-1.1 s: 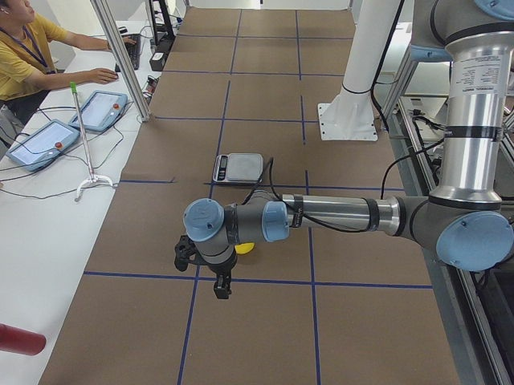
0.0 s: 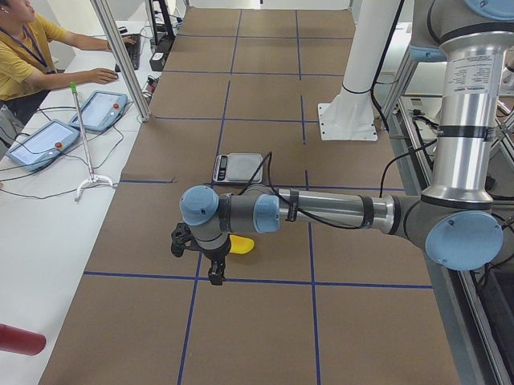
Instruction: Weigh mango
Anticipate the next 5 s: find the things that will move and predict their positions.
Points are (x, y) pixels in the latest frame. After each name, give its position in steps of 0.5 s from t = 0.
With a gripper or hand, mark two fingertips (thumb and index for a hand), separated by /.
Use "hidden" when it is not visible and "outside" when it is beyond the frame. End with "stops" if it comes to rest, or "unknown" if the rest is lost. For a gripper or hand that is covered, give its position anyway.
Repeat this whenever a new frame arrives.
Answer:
yellow mango: (238, 244) (238, 244) (238, 244) (238, 244) (238, 244) (238, 238) (238, 208) (238, 178) (240, 167) (242, 164) (244, 162)
black robot gripper: (216, 285)/(218, 276) (218, 263)/(220, 255) (221, 258)/(223, 249) (224, 256)/(226, 246) (228, 255)/(229, 243) (231, 247)/(232, 235) (232, 217)/(234, 206) (234, 186)/(235, 177) (237, 174)/(237, 165) (240, 171)/(241, 163) (241, 169)/(242, 161)
human hand on the left: (112, 71)/(118, 76) (112, 71)/(118, 76) (112, 71)/(118, 76) (112, 71)/(118, 75) (112, 71)/(118, 75) (112, 71)/(117, 75) (112, 71)/(117, 75) (112, 71)/(117, 75) (92, 69)/(98, 74) (63, 67)/(69, 72) (45, 68)/(50, 73)
human hand on the right: (125, 45)/(136, 42) (125, 45)/(136, 42) (125, 45)/(136, 42) (125, 45)/(136, 42) (125, 45)/(136, 42) (124, 45)/(134, 42) (118, 46)/(126, 42) (113, 46)/(118, 42) (91, 51)/(95, 50) (62, 58)/(64, 62) (43, 64)/(46, 71)

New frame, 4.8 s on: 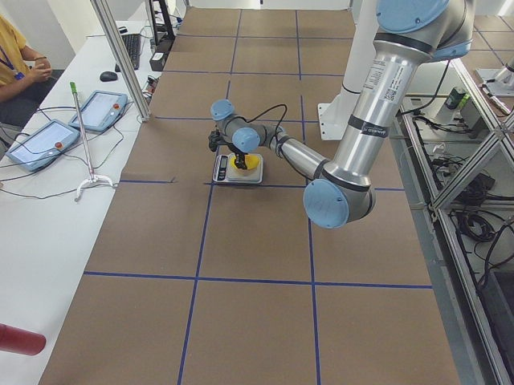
black robot gripper: (242, 169)/(243, 161) (239, 169)/(240, 161) (235, 181)/(236, 174) (228, 222)/(229, 214) (221, 262)/(222, 254) (216, 295)/(217, 286) (218, 296)/(220, 287) (221, 298)/(223, 289) stops
human hand on the left: (46, 66)/(51, 71) (43, 71)/(49, 76) (42, 75)/(48, 79) (47, 74)/(52, 79) (51, 74)/(56, 78) (55, 73)/(59, 77) (54, 72)/(59, 76) stops
human hand on the right: (44, 62)/(47, 69) (42, 67)/(45, 73) (41, 70)/(46, 76) (45, 70)/(50, 75) (49, 69)/(54, 74) (52, 69)/(58, 74) stops

